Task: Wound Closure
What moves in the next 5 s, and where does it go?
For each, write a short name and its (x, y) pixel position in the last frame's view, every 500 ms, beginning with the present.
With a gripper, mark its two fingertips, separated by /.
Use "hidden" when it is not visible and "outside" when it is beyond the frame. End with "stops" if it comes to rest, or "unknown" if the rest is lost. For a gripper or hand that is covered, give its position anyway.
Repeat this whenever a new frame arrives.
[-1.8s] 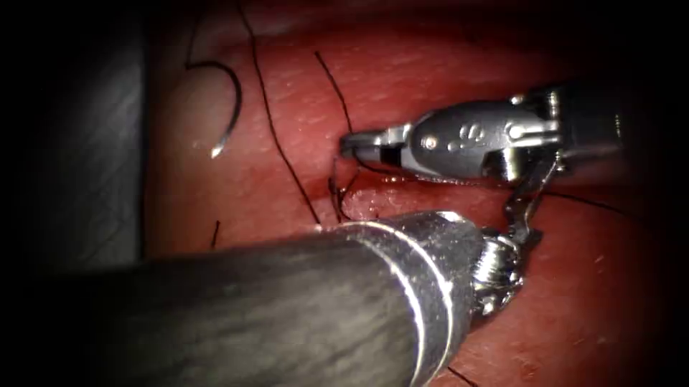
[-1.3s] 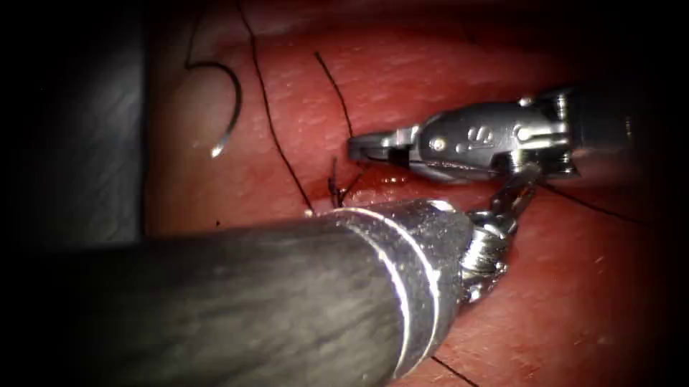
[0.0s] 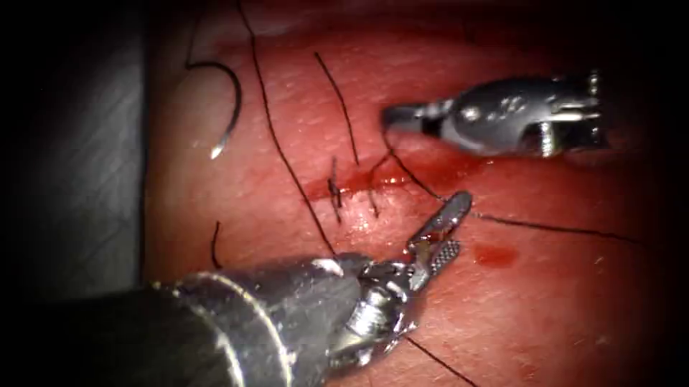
black suture thread: (364, 185) (362, 182) (362, 181) (362, 182) (363, 189) (356, 214) (336, 232) (314, 220) stops
left gripper: (466, 195)/(455, 245) (470, 181)/(456, 255) (494, 149)/(478, 246) (515, 127)/(508, 189) (509, 157)/(510, 176) (416, 219)/(418, 233) (284, 254)/(287, 272) (253, 250)/(256, 266) (274, 262)/(277, 274) (300, 277)/(302, 287) (303, 270)/(305, 279)
right gripper: (383, 112)/(384, 125) (379, 116)/(380, 129) (372, 123)/(373, 136) (367, 129)/(368, 141) (371, 131)/(372, 144) (383, 155)/(384, 169) (389, 183)/(390, 198) (407, 140)/(409, 221) (380, 74)/(381, 89) (271, 77)/(273, 92) (238, 130)/(242, 143)

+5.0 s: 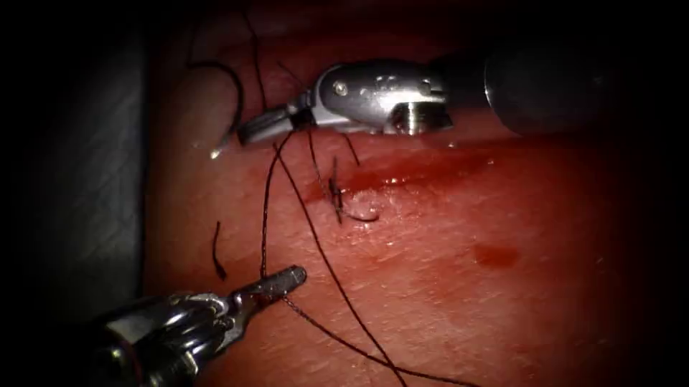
black suture thread: (310, 217) (312, 211) (323, 213) (325, 213) (336, 215) (335, 224) stops
left gripper: (303, 270)/(305, 279) (279, 233)/(281, 242) (290, 213)/(292, 220) (303, 225)/(305, 232) (354, 232)/(356, 240) (359, 253)/(362, 261) (310, 236)/(312, 246) (290, 180)/(292, 188) (286, 155)/(287, 163) (289, 173)/(290, 182) (309, 196)/(310, 205)
right gripper: (238, 130)/(242, 143) (248, 186)/(253, 199) (272, 190)/(278, 205) (280, 183)/(285, 198) (256, 190)/(262, 206) (250, 147)/(258, 205) (266, 145)/(276, 221) (271, 184)/(287, 259) (296, 255)/(306, 270) (297, 255)/(310, 274) (275, 232)/(302, 277)

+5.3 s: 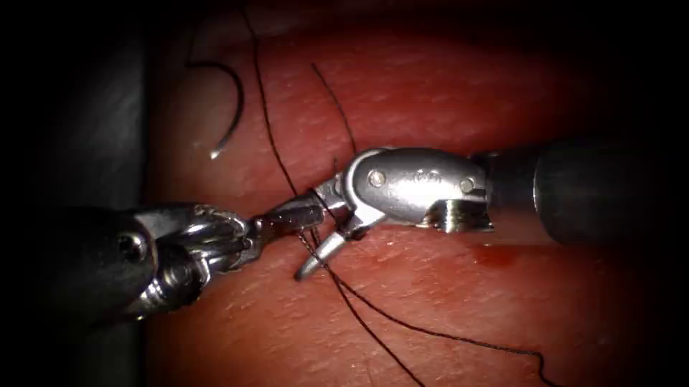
black suture thread: (336, 228) (336, 224) (336, 224) (337, 224) (334, 224) (337, 221) (340, 219) (340, 218) (340, 217) (342, 217) (346, 217)
left gripper: (321, 210)/(322, 219) (306, 169)/(306, 179) (298, 168)/(298, 177) (294, 190)/(294, 198) (290, 206)/(290, 215) (300, 185)/(300, 195) (311, 170)/(311, 180) (319, 176)/(319, 185) (327, 182)/(327, 190) (339, 195)/(339, 204) (355, 209)/(356, 218)
right gripper: (262, 218)/(297, 278) (256, 215)/(299, 282) (265, 211)/(316, 279) (291, 201)/(347, 265) (304, 191)/(358, 253) (311, 194)/(360, 251) (318, 196)/(362, 250) (318, 193)/(364, 246) (318, 189)/(365, 243) (311, 171)/(352, 228) (312, 148)/(337, 207)

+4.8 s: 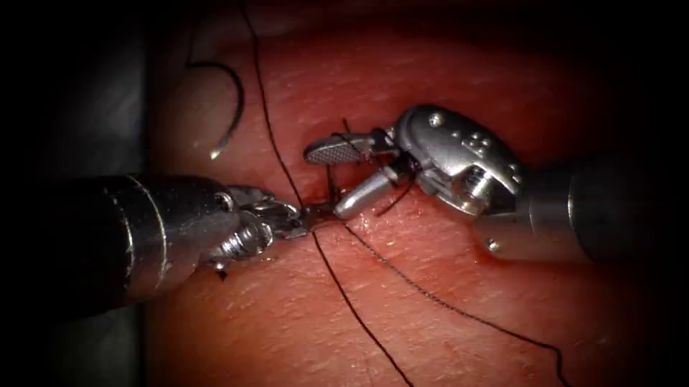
black suture thread: (344, 217) (349, 217) (353, 217) (352, 217) (351, 217) (349, 213) (344, 202) (344, 189) (343, 176) (349, 168) (351, 161)
left gripper: (347, 206)/(348, 215) (369, 213)/(369, 221) (391, 219)/(391, 228) (386, 221)/(386, 230) (382, 224)/(382, 232) (372, 228)/(372, 238) (305, 139)/(301, 153) outside outside outside outside
right gripper: (305, 155)/(338, 214) (324, 137)/(335, 197) (342, 119)/(332, 180) (339, 117)/(325, 169) (336, 115)/(319, 158) (337, 111)/(335, 121) (333, 142)/(329, 155) (350, 177)/(345, 190) (367, 213)/(361, 225) (377, 233)/(369, 245) (372, 226)/(365, 238)

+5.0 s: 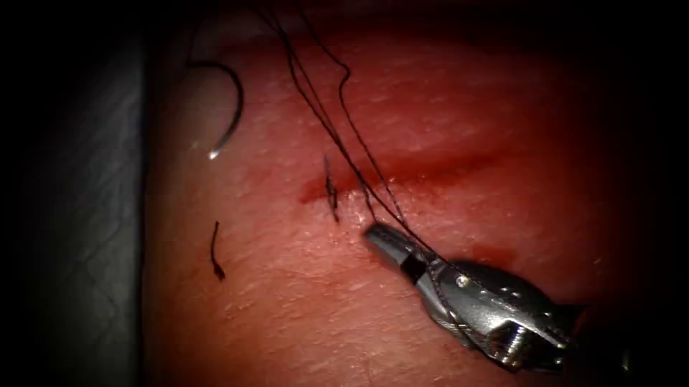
black suture thread: (351, 161) (344, 161) (350, 167) (302, 188) (268, 202) (292, 190) (310, 185) (328, 187) (332, 188) stops
curved suture needle: (230, 99) (230, 99) (230, 99) (247, 109) (259, 117) stops
left gripper: outside outside (243, 13)/(241, 24) (191, 141)/(189, 157) (165, 245)/(162, 267) (243, 257)/(241, 279) (305, 247)/(302, 268) (374, 233)/(370, 254) (361, 218)/(358, 236) (343, 198)/(342, 213) (324, 180)/(323, 194)
right gripper: (372, 226)/(365, 238) (366, 233)/(358, 245) (376, 236)/(329, 298) (456, 208)/(424, 275) (503, 177)/(484, 245) (421, 140)/(408, 188) (375, 147)/(369, 170) (338, 162)/(337, 177) (331, 136)/(329, 150) (314, 124)/(313, 137) (312, 121)/(314, 134)

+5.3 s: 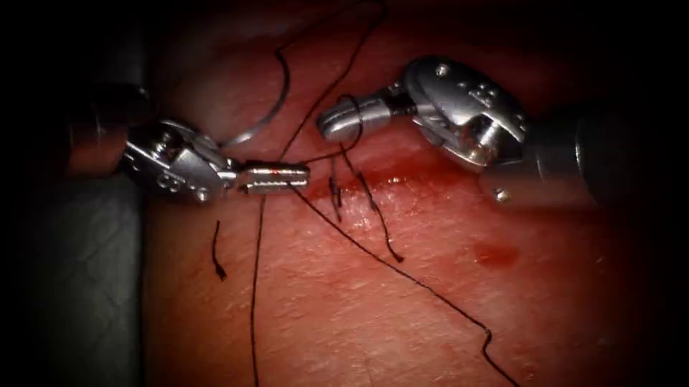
black suture thread: (327, 191) (331, 194) (335, 196) (339, 196) (341, 198) (344, 203) (347, 206) (350, 208) (342, 210) (333, 209) (329, 204)
left gripper: (309, 171)/(308, 184) (320, 172)/(319, 185) (332, 173)/(330, 187) (340, 172)/(339, 187) (346, 173)/(344, 188) (355, 182)/(353, 195) (359, 185)/(357, 198) (363, 187)/(361, 201) (361, 229)/(358, 243) (359, 279)/(356, 294) (366, 310)/(363, 325)
right gripper: (319, 119)/(324, 134) (330, 146)/(337, 160) (336, 149)/(360, 181) (333, 132)/(384, 192) (343, 160)/(387, 206) (370, 218)/(386, 232) (367, 232)/(399, 250) (356, 235)/(416, 265) (366, 229)/(404, 249) (373, 213)/(385, 221) (358, 177)/(370, 185)

